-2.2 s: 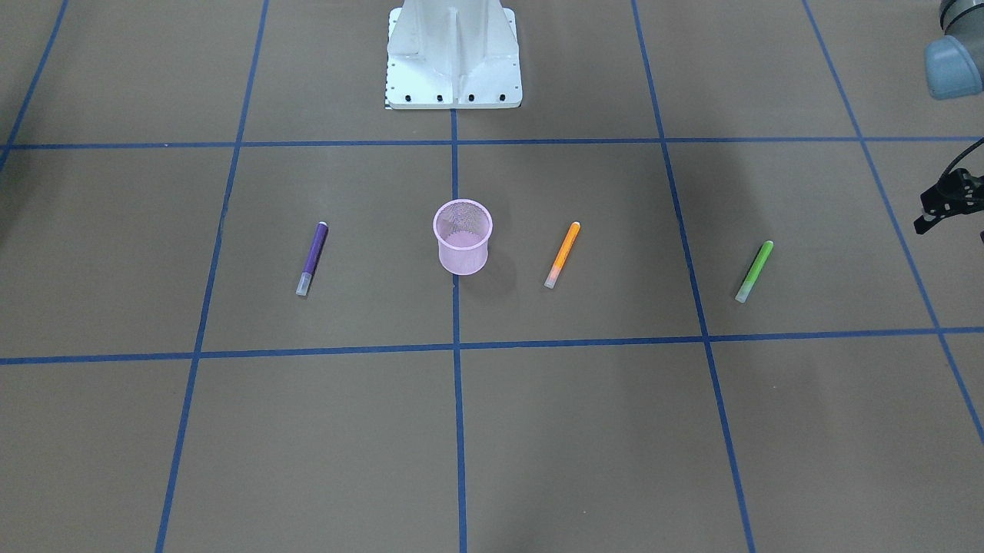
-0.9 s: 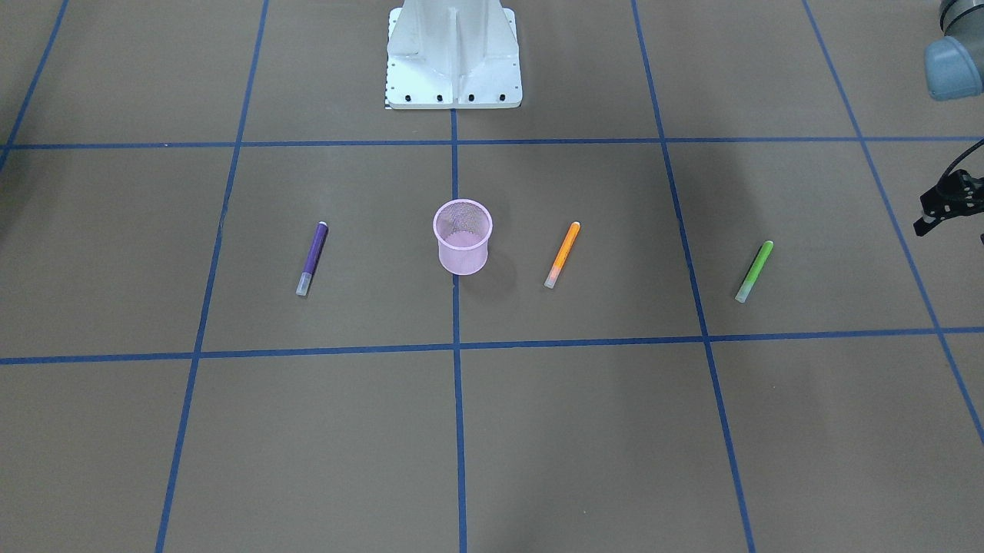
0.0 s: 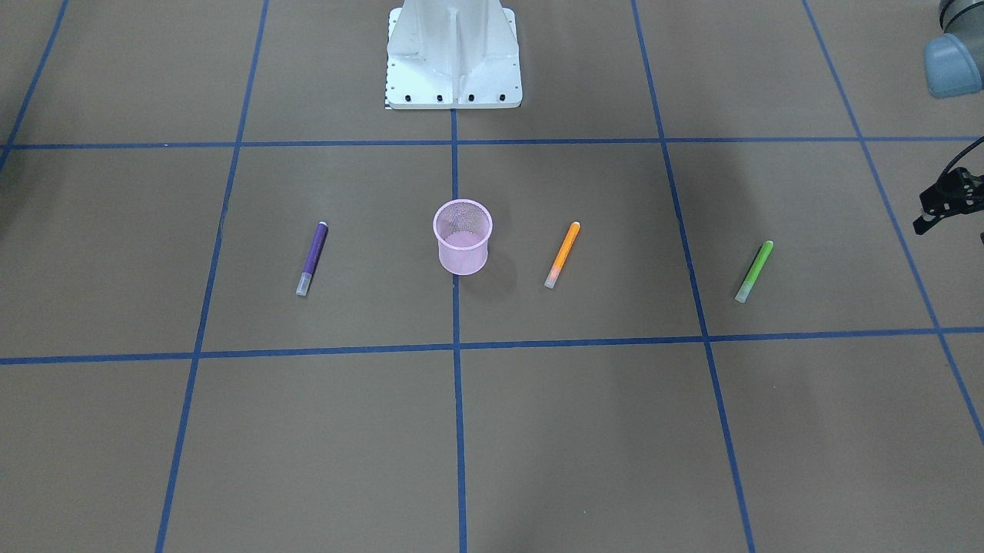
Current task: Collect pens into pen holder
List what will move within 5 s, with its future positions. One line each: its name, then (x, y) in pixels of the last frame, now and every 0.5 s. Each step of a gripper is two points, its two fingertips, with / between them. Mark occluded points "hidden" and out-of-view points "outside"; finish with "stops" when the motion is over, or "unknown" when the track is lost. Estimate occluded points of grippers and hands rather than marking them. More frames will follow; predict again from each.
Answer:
yellow pen: hidden hidden hidden hidden hidden (274, 210) (336, 214) (406, 218) (447, 222) (451, 227) (456, 232)
robot's left gripper: (981, 243)/(918, 231) (980, 241)/(917, 228) (919, 260)/(856, 243) (837, 282)/(781, 261) (829, 287)/(775, 261) (822, 287)/(769, 260) (819, 283)/(766, 256) (813, 280)/(762, 252) (805, 279)/(755, 251) (788, 277)/(740, 249) (774, 282)/(730, 256)
robot's right gripper: outside outside outside outside (84, 254)/(72, 255) (264, 219)/(252, 221) (398, 207)/(386, 210) (447, 222)/(436, 224) (450, 231)/(440, 232) (455, 228)/(435, 231) (457, 212)/(412, 218)

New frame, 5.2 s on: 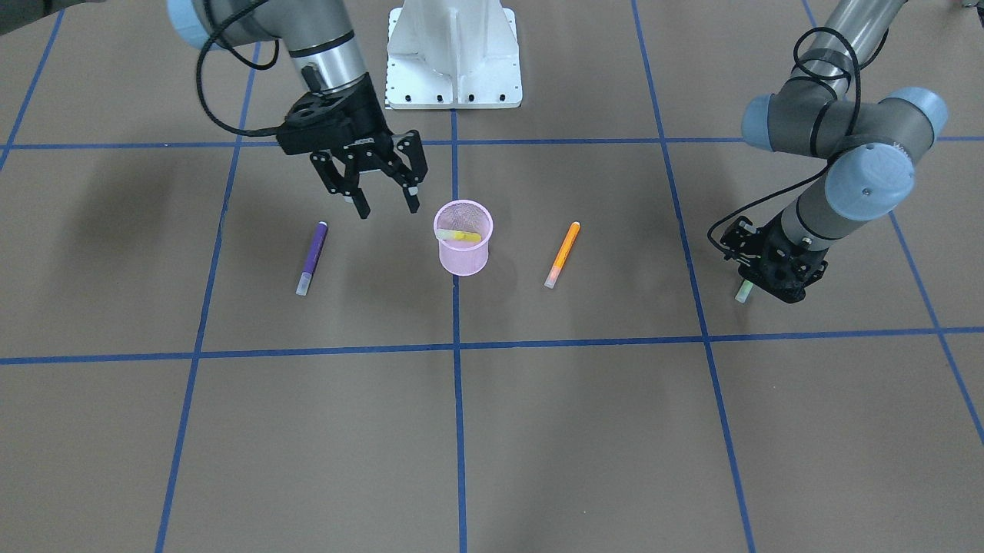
green pen: (755, 270) (755, 270) (755, 270) (755, 270) (755, 270) (755, 270) (755, 270) (755, 270) (756, 272) (748, 271) (722, 261)
robot's left gripper: (771, 282)/(729, 257) (772, 285)/(732, 262) (761, 284)/(735, 268) (758, 283)/(741, 273) (745, 284)/(744, 284) (755, 288)/(744, 282) (772, 293)/(738, 273) (771, 290)/(742, 274) (770, 289)/(743, 275) (758, 284)/(750, 280) (738, 278)/(730, 274)
robot's right gripper: (411, 213)/(366, 218) (295, 213)/(249, 217) (263, 211)/(217, 215) (262, 211)/(215, 215) (259, 213)/(212, 216) stops

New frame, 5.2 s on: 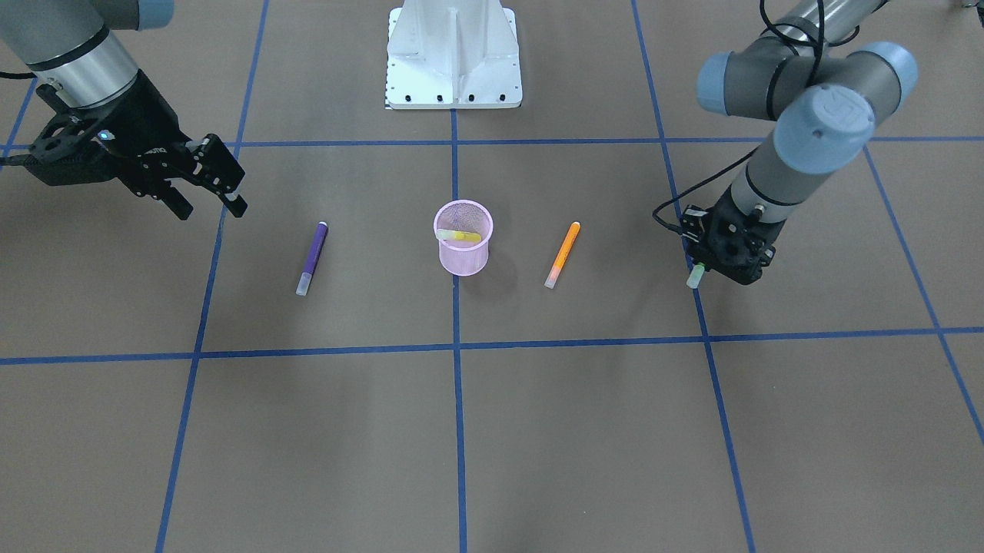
green pen: (709, 257) (600, 239) (491, 222) (449, 223) (456, 236) stops
robot's left gripper: (706, 267)/(698, 262) (564, 232)/(555, 227) (466, 213)/(458, 207) (438, 222)/(431, 216) (460, 229)/(449, 221) (487, 227)/(435, 201) (575, 231)/(518, 207) (639, 226)/(582, 206) (649, 221)/(591, 203) (654, 214)/(597, 197) (658, 210)/(600, 192)
robot's right gripper: (242, 214)/(192, 216) (202, 220)/(150, 222) (192, 223)/(141, 224) (192, 227)/(141, 227) (193, 227)/(141, 228) (197, 236)/(145, 235) (268, 248)/(218, 244) (309, 254)/(269, 248) (309, 266)/(272, 261) (319, 274)/(284, 269) (331, 269)/(299, 266)

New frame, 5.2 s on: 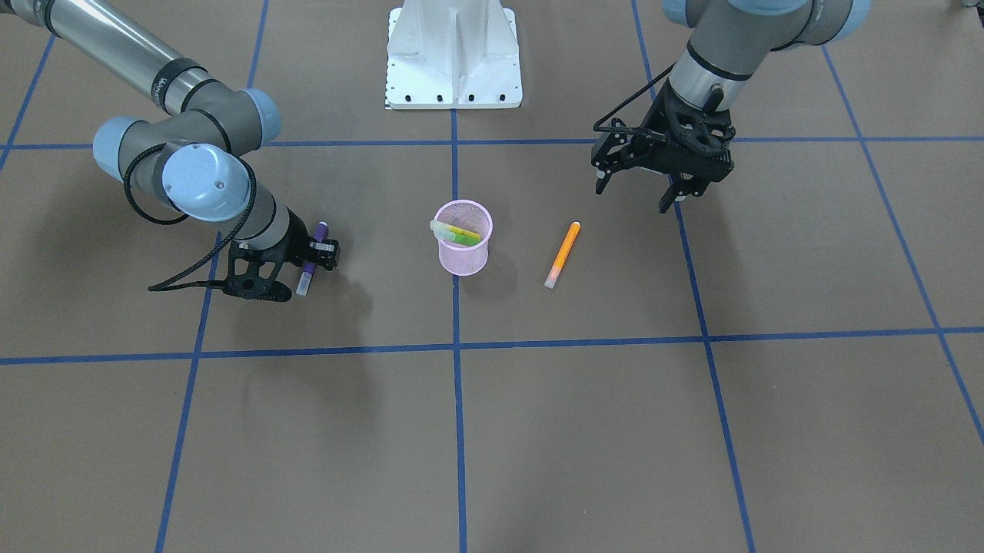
purple pen: (312, 258) (322, 257) (333, 255) (344, 253) (383, 246) (421, 238) (451, 235) (467, 241) stops
robot's left gripper: (658, 210)/(600, 192) (659, 206)/(601, 187) (659, 203)/(601, 184) (658, 197)/(600, 177) (668, 195)/(610, 176) (668, 197)/(611, 178) (668, 199)/(611, 181) (666, 202)/(609, 185) (647, 235)/(591, 220) (622, 289)/(575, 270) (604, 282)/(563, 265)
robot's right gripper: (332, 267)/(302, 263) (324, 266)/(311, 264) (326, 264)/(317, 263) (350, 258)/(340, 257) (416, 240)/(405, 241) (445, 239)/(434, 240) (454, 239)/(443, 240) (465, 231)/(437, 234) (450, 234)/(405, 239) (361, 261)/(316, 262) (278, 267)/(234, 267)

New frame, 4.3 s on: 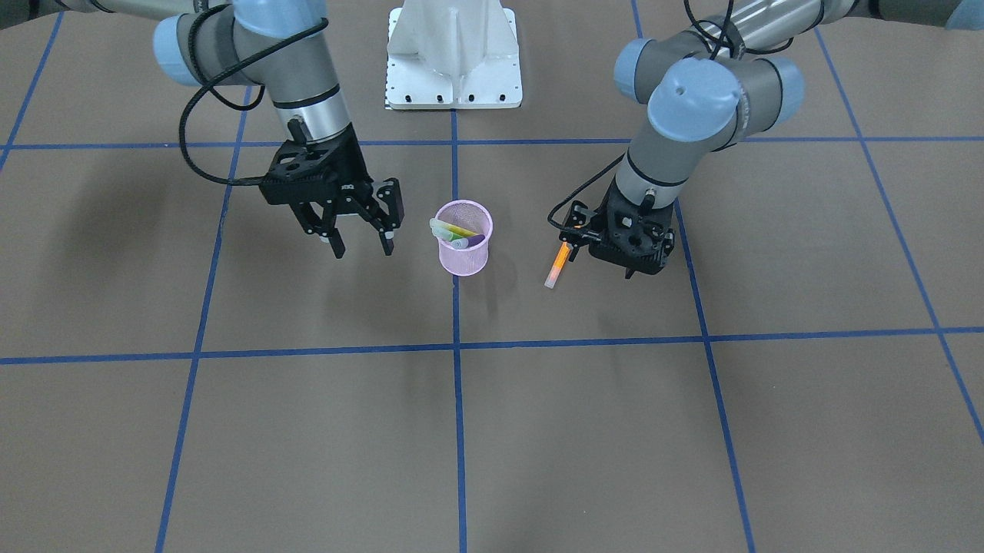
robot's left gripper: (626, 272)/(574, 256) (611, 290)/(570, 272) (595, 273)/(557, 257) (580, 261)/(549, 247) (565, 262)/(538, 251) (568, 266)/(544, 256) (570, 267)/(548, 257) (570, 267)/(550, 258) (570, 266)/(551, 258) stops
robot's right gripper: (392, 253)/(347, 256) (315, 265)/(270, 266) (206, 268)/(161, 269) (154, 263)/(108, 265) stops

